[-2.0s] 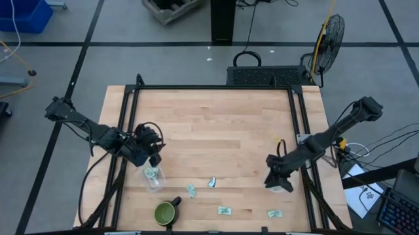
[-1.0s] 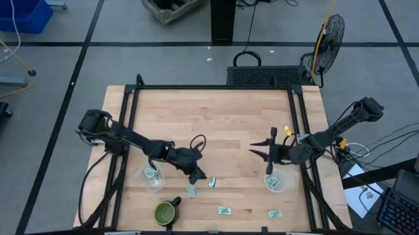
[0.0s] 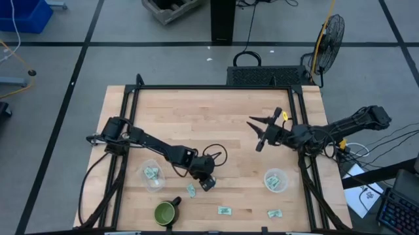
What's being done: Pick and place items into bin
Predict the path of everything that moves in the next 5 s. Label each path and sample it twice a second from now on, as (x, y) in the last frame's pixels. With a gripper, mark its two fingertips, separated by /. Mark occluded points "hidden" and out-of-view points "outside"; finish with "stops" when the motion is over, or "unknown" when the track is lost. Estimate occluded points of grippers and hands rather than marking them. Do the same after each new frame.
mint green candy packet: hidden (212, 182) (212, 182) (205, 183) (194, 180) hidden hidden hidden hidden hidden (156, 176)
robot's left gripper: (207, 179)/(209, 182) (207, 180)/(210, 184) (208, 181)/(209, 185) (205, 187)/(205, 187) (171, 165)/(171, 165) (147, 169)/(147, 169) (147, 172)/(147, 172) (153, 178)/(155, 181) (152, 182)/(154, 185) (167, 164)/(169, 167) (187, 144)/(188, 147)
robot's right gripper: (247, 121)/(249, 117) (248, 120)/(250, 116) (247, 121)/(249, 117) (247, 122)/(249, 118) (247, 123)/(249, 119) (247, 125)/(248, 121) (247, 125)/(249, 122) (247, 126)/(249, 122) (247, 125)/(249, 121) (238, 144)/(237, 140) (244, 168)/(244, 164)

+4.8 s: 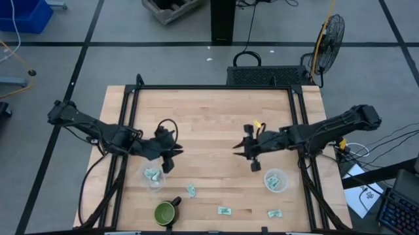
mint green candy packet: (275, 213) hidden hidden (275, 213) (275, 213) (275, 213) (275, 213) (278, 208) (281, 195) (280, 187) (280, 186)
robot's left gripper: (183, 148)/(184, 151) (189, 138)/(190, 142) (192, 132)/(194, 136) (198, 126)/(199, 130) stops
robot's right gripper: (234, 154)/(233, 150) (259, 190)/(259, 186) (266, 216)/(265, 210) (275, 215)/(276, 209) (274, 216)/(275, 210) (276, 219)/(276, 213) (277, 216)/(277, 214) (278, 218)/(278, 217) (286, 187)/(286, 187) (285, 185)/(285, 185) (282, 183)/(282, 181)

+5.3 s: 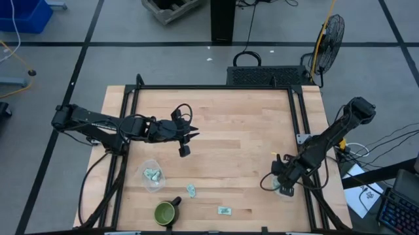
mint green candy packet: (191, 191) (191, 191) (191, 191) (191, 191) (192, 191) (192, 191) (192, 192) (192, 192) (192, 191) (190, 188) (177, 178)
robot's left gripper: (199, 129)/(200, 132) (197, 146)/(198, 150) (190, 173)/(190, 176) (190, 182)/(190, 185) (193, 183)/(192, 187) (192, 184)/(191, 188) (190, 186)/(189, 189) (189, 188)/(188, 192) (189, 189)/(188, 192) (189, 188)/(189, 188) (176, 175)/(176, 175)
robot's right gripper: (281, 183)/(282, 180) (273, 183)/(273, 181) (253, 167)/(253, 164) (255, 155)/(255, 153) (254, 137)/(254, 135) (242, 135)/(243, 132) (241, 130)/(242, 128) stops

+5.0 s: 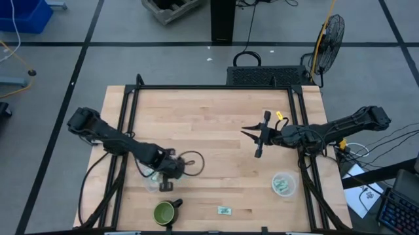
mint green candy packet: (177, 178) hidden (155, 172) (154, 171) (154, 171) hidden (153, 172) stops
mint green candy packet: (225, 210) (225, 210) (225, 210) (225, 210) (225, 210) (225, 210) (225, 210) (225, 210) (225, 208) (225, 203) (231, 196)
robot's left gripper: (176, 175)/(176, 175) (153, 179)/(153, 179) (147, 171)/(147, 171) (144, 168)/(145, 170) (148, 168)/(149, 170) (173, 147)/(173, 148) (177, 136)/(177, 137) (184, 139)/(184, 140) (184, 145)/(184, 146) stops
robot's right gripper: (241, 130)/(242, 128) (242, 132)/(242, 129) (242, 132)/(242, 129) (242, 132)/(242, 129) (240, 147)/(239, 144) (237, 173)/(234, 166) (231, 201)/(227, 193) (225, 212)/(222, 205) (227, 212)/(224, 205) (225, 203)/(223, 197) (224, 196)/(224, 193)

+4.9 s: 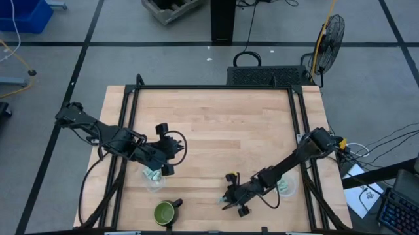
mint green candy packet: (225, 200) (257, 183) (279, 185) (279, 187) (280, 187) (281, 187) stops
robot's left gripper: (184, 146)/(184, 147) (184, 146)/(184, 147) (184, 146)/(184, 147) (184, 146)/(184, 147) (184, 145)/(184, 146) (185, 133)/(185, 134) (175, 121)/(176, 123) (137, 104)/(137, 105) (135, 110)/(135, 111) (151, 126)/(151, 127) (160, 132)/(159, 133)
robot's right gripper: (224, 199)/(223, 196) (248, 182)/(248, 179) (281, 189)/(282, 187) (288, 189)/(290, 185) (287, 191)/(289, 185) (282, 182)/(282, 175) (276, 168)/(274, 159) (298, 146)/(293, 137) (295, 145)/(291, 137) (289, 158)/(284, 150) (285, 162)/(281, 154)

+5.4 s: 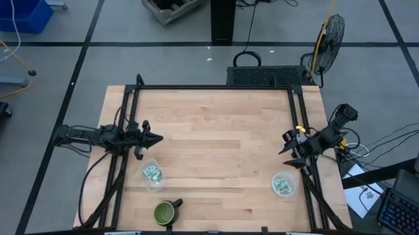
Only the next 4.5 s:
robot's right gripper: (282, 164)/(278, 156) (278, 167)/(274, 159) (271, 163)/(269, 155) (268, 164)/(266, 156) stops

